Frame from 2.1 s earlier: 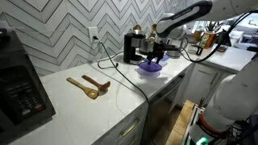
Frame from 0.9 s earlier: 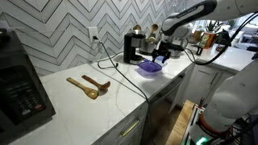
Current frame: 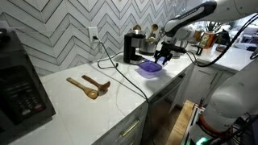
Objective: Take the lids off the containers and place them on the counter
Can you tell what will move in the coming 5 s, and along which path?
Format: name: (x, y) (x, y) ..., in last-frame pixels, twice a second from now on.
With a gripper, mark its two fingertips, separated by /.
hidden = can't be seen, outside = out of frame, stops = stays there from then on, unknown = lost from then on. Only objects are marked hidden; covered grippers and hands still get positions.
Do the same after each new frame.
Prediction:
purple plastic lid: (150, 66) (150, 66) (150, 66) (149, 66) (149, 66) (148, 66) (147, 65) (146, 64) (147, 63) (158, 63) (168, 64)
gripper: (163, 65)/(156, 64) (164, 65)/(155, 64) (163, 68)/(155, 66) (161, 68)/(156, 67) (161, 68)/(156, 67) (159, 68)/(157, 67) (159, 67)/(158, 67) (157, 65)/(156, 65) (157, 63)/(156, 63) (166, 63)/(166, 63) (183, 60)/(182, 60)

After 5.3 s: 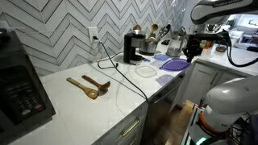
purple plastic lid: (175, 65) (173, 69) (172, 73) (170, 74) (168, 75) (166, 76) stops
gripper: (189, 62)/(188, 62) (187, 66)/(186, 67) (184, 70)/(183, 70) (183, 71)/(182, 71) (180, 74)/(179, 74) (178, 75)/(177, 75) (178, 75)/(174, 75) (181, 64)/(172, 66) (182, 59)/(173, 61) (184, 52)/(174, 52) (180, 53)/(170, 52)

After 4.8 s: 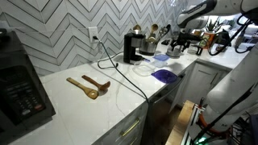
small blue plastic lid: (162, 58) (162, 58) (162, 58) (162, 58) (162, 57) (161, 56) (161, 54) (164, 53) (173, 55) (178, 60) (177, 64)
gripper: (182, 52)/(172, 51) (176, 54)/(168, 53) (172, 56)/(168, 55) (171, 56)/(168, 56) (171, 57)/(165, 56) (168, 57)/(167, 57) (168, 56)/(167, 56) (170, 54)/(169, 54) (181, 56)/(181, 55) (190, 60)/(189, 60) (186, 64)/(185, 64)

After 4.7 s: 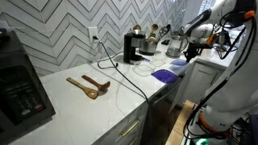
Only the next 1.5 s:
small blue plastic lid: (179, 62) (175, 66) stops
gripper: (188, 62)/(187, 62) (184, 65)/(183, 65) (183, 64)/(180, 64) (184, 53)/(176, 54)

